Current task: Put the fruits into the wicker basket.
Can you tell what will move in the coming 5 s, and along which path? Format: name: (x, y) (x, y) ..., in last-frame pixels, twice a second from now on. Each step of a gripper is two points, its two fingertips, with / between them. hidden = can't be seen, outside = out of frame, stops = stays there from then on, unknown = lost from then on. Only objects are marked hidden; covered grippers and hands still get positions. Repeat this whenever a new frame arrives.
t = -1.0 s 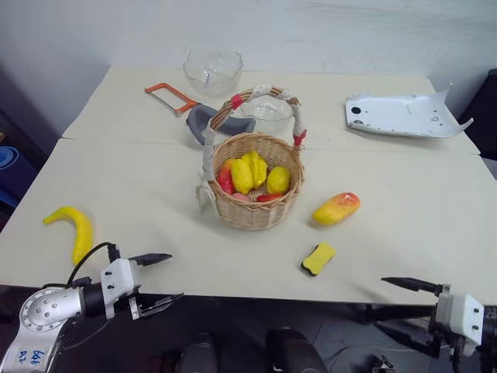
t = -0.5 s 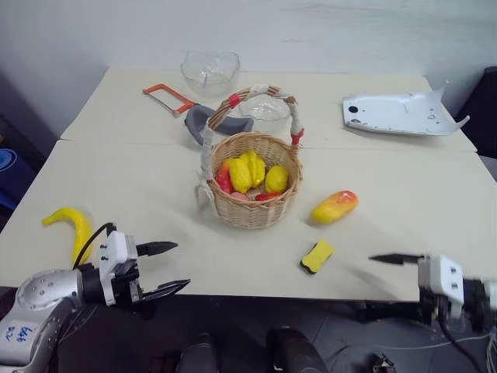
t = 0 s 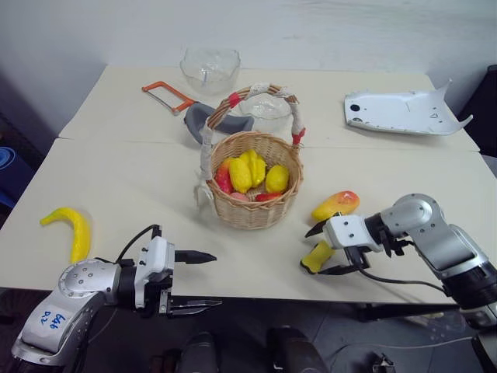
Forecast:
yellow and black sponge eraser: (317, 257) (322, 274) (420, 231) (445, 216) (434, 213) (438, 221) (437, 220) (436, 219) (445, 221) (440, 215) (443, 218)
yellow banana: (71, 232) (75, 230) (68, 236) (63, 240) (50, 247) (58, 239) (59, 238) (60, 237) (166, 270) (257, 166) (257, 186)
yellow-red mango: (336, 207) (338, 208) (331, 205) (328, 204) (319, 203) (325, 207) (324, 207) (322, 206) (329, 207) stops
wicker basket: (252, 166) (255, 166) (247, 166) (242, 166) (233, 166) (244, 168) stops
left gripper: (217, 258)/(222, 302) (224, 253)/(228, 297) (250, 223)/(256, 267) (233, 210)/(244, 251) (129, 218)/(157, 242) outside outside (79, 245)/(78, 251) (144, 284)/(154, 301) (243, 183)/(258, 195) (232, 193)/(240, 230)
right gripper: (304, 237)/(318, 273) (323, 265)/(323, 282) (427, 227)/(417, 240) (447, 207)/(426, 226) (336, 203)/(322, 244) (280, 210)/(269, 263) (278, 208)/(266, 259) (276, 205)/(262, 254) (340, 206)/(320, 248) (355, 209)/(328, 247) (381, 221)/(353, 255)

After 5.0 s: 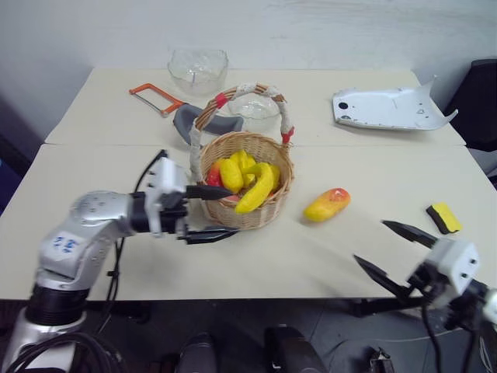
yellow and black sponge eraser: (443, 218) (438, 213) hidden hidden (436, 208) hidden hidden (420, 201) (429, 207) stops
yellow banana: (257, 186) (260, 179) (258, 178) (255, 178) (253, 176) (262, 171) (250, 173) (247, 179) (241, 198) (339, 165) (358, 166)
yellow-red mango: (327, 204) (323, 203) (319, 215) (315, 237) (235, 151) (207, 181) (196, 186) (196, 188) (207, 190) (319, 142) (342, 141)
wicker basket: (243, 166) (237, 166) (234, 165) (230, 165) (228, 162) (228, 162) (216, 165) (217, 167) (237, 180) (353, 143) (372, 147)
left gripper: (232, 193)/(240, 230) (193, 202)/(199, 243) (179, 211)/(188, 250) (162, 212)/(174, 251) (144, 196)/(164, 226) (147, 190)/(169, 220) (149, 179)/(170, 208) (155, 181)/(177, 209) (164, 185)/(183, 213) (183, 180)/(200, 210) (193, 184)/(210, 215)
right gripper: (381, 221)/(353, 255) (351, 201)/(341, 239) (324, 202)/(324, 236) (313, 221)/(318, 252) (248, 147)/(229, 171) (259, 172)/(256, 214) (277, 124)/(267, 152) (249, 141)/(245, 161) (277, 154)/(276, 162) (399, 145)/(392, 149) (433, 149)/(410, 152)

